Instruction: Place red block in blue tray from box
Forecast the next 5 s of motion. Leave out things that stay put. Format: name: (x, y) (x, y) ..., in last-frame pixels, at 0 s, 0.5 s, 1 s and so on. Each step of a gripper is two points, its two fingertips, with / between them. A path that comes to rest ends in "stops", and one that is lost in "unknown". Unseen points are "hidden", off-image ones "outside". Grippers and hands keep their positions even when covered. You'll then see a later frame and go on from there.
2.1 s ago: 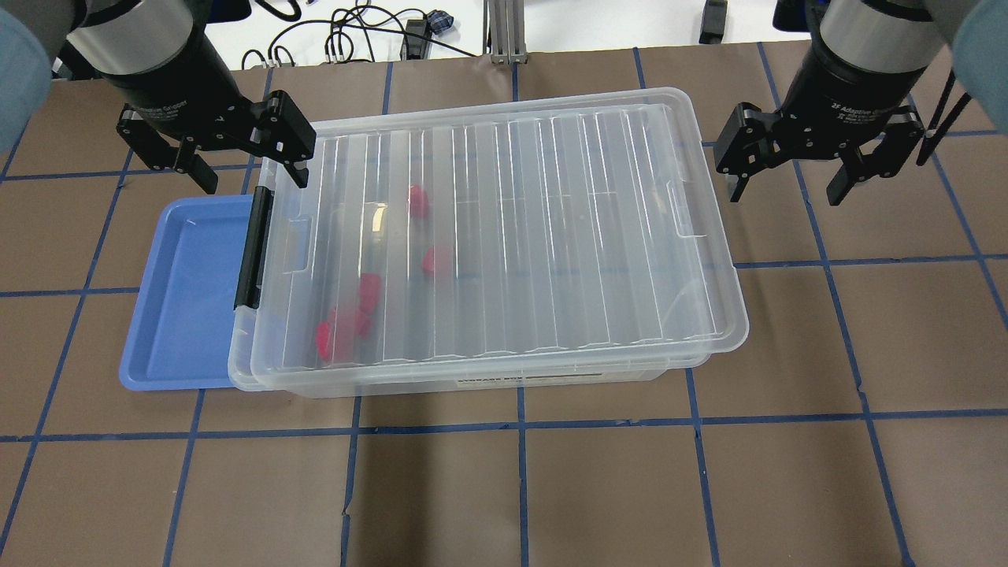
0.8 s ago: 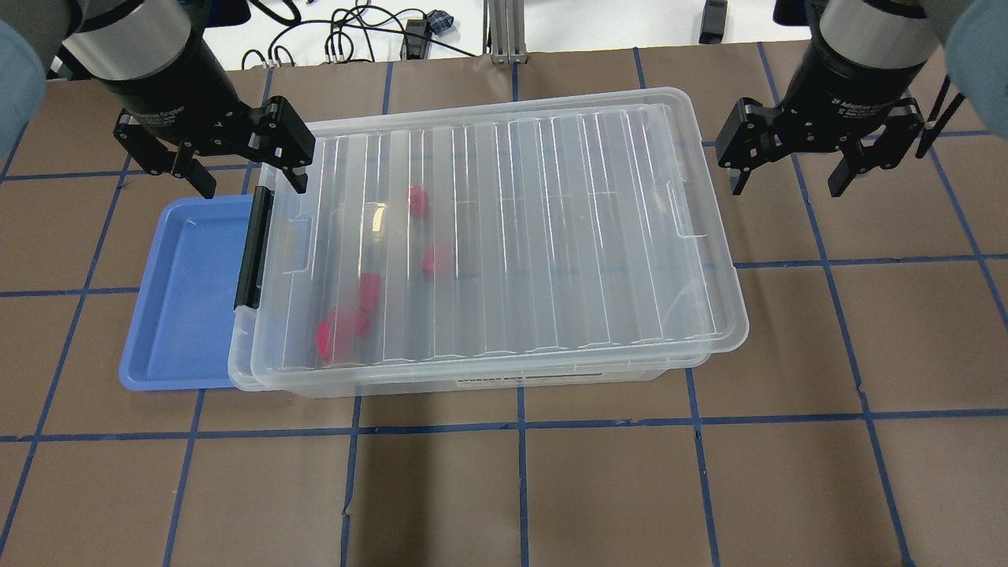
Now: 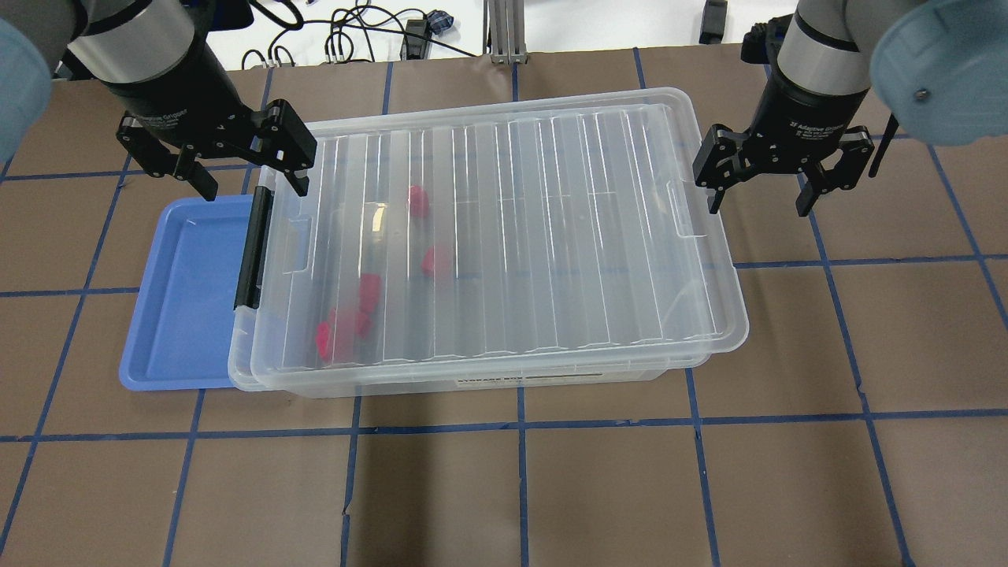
clear plastic box lid: (490, 233) (490, 233) (490, 233) (490, 233) (492, 233) (506, 232) (531, 230) (566, 227) (599, 224) (627, 221) (640, 221)
robot's left gripper: (218, 194)/(302, 189) (216, 204)/(301, 199) (214, 204)/(299, 199) (215, 204)/(300, 199) (215, 203)/(299, 198) (215, 203)/(299, 198) (215, 203)/(299, 198) (216, 203)/(300, 198) (216, 202)/(300, 196) (216, 198)/(300, 192) (265, 208)/(335, 203)
robot's right gripper: (715, 208)/(796, 211) (701, 190)/(775, 192) (691, 192)/(760, 194) (694, 195)/(762, 197) (699, 196)/(767, 198) (710, 193)/(778, 196) (743, 186)/(811, 189) (775, 182)/(844, 183) (802, 181)/(871, 180) (837, 180)/(906, 176) (850, 180)/(920, 173)

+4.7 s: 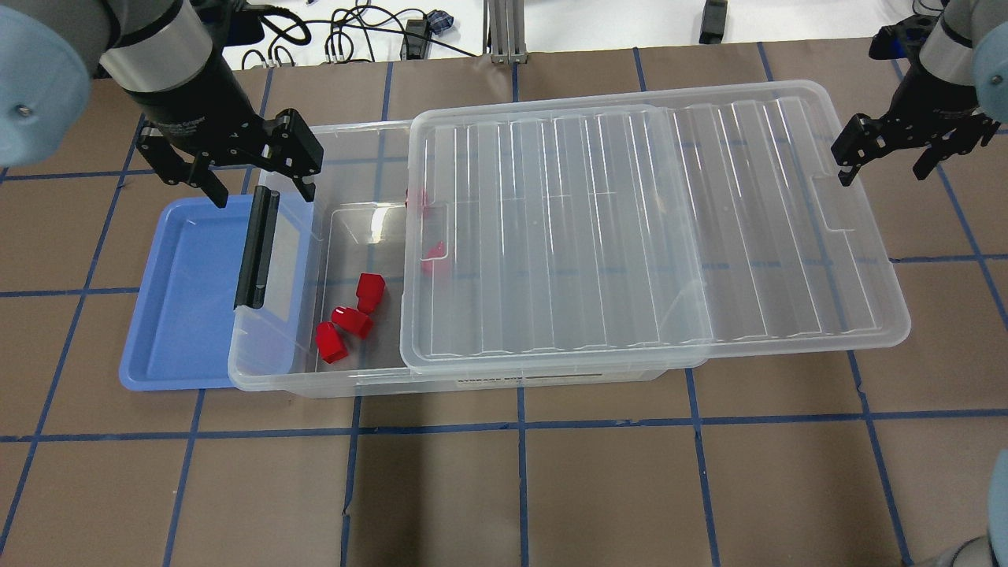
red block: (369, 291) (369, 291) (369, 291) (369, 291) (368, 291) (366, 291) (364, 291) (359, 272) (336, 243) (266, 219) (193, 229)
robot's left gripper: (228, 201)/(308, 195) (284, 221)/(349, 218) (317, 251)/(375, 253) (338, 261)/(392, 265) (343, 269)/(395, 273) (342, 290)/(394, 290) (352, 294)/(388, 295) (351, 275)/(372, 275) (337, 246)/(359, 246) (270, 212)/(296, 211) (171, 227)/(195, 224)
robot's right gripper: (845, 180)/(915, 174) (852, 180)/(921, 173) (856, 180)/(927, 173) (861, 176)/(932, 167) (865, 170)/(938, 161) (881, 156)/(960, 147) (883, 169)/(963, 160) stops

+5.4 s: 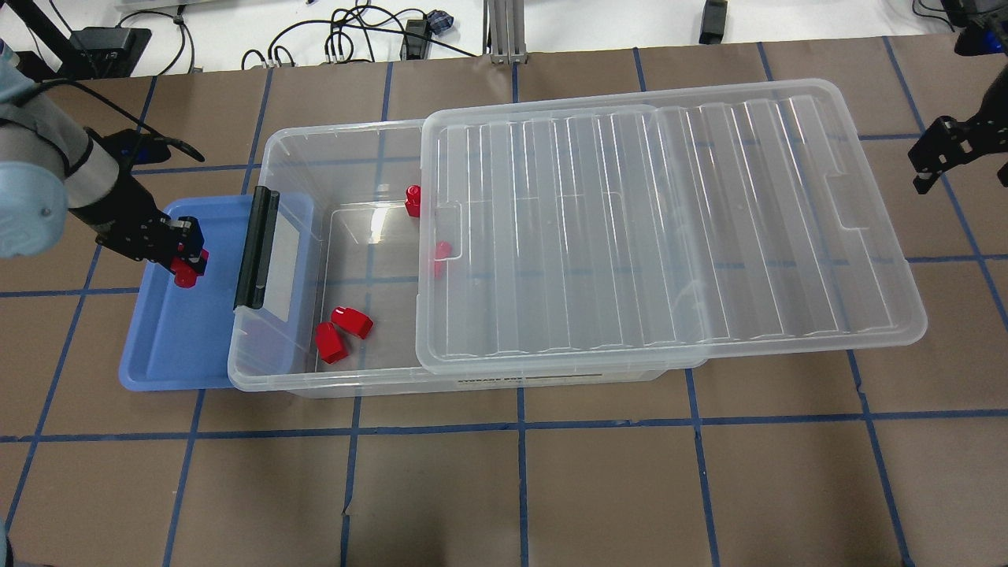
clear plastic box lid: (652, 219) (652, 219) (652, 219) (648, 220) (642, 221) (635, 222) (606, 225) (570, 228) (534, 231) (507, 232) (497, 233)
red block: (187, 268) (196, 280) (205, 293) stops
robot's left gripper: (180, 267)/(201, 265) (200, 293)/(220, 293) (180, 291)/(213, 291) (136, 243)/(195, 245) (165, 188)/(236, 190) (228, 173)/(307, 176) (199, 170)/(282, 172) (182, 181)/(266, 180) stops
robot's right gripper: (920, 186)/(998, 180) (930, 199)/(1004, 193) (918, 206)/(988, 200) (903, 211)/(972, 204) (889, 209)/(958, 201) (874, 211)/(942, 203) (844, 209)/(911, 204) (802, 210)/(869, 209) (761, 209)/(828, 211) (735, 211)/(802, 211) (729, 211)/(796, 211)

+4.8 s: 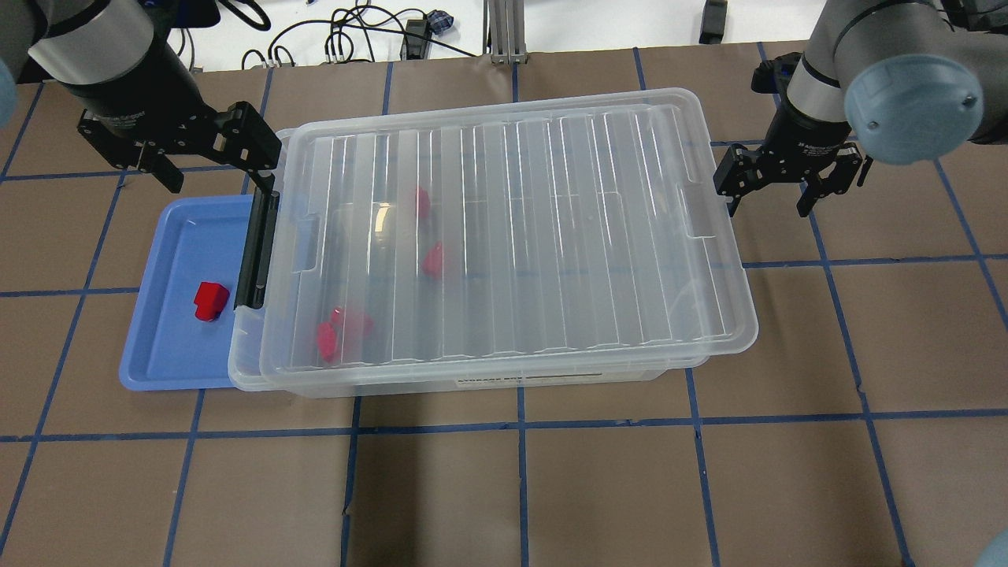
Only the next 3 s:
robot's right gripper: (730, 211)/(798, 212) (724, 211)/(791, 210) (726, 208)/(793, 207) (749, 171)/(823, 170) (738, 160)/(820, 159) (719, 185)/(804, 185) (725, 180)/(813, 182)

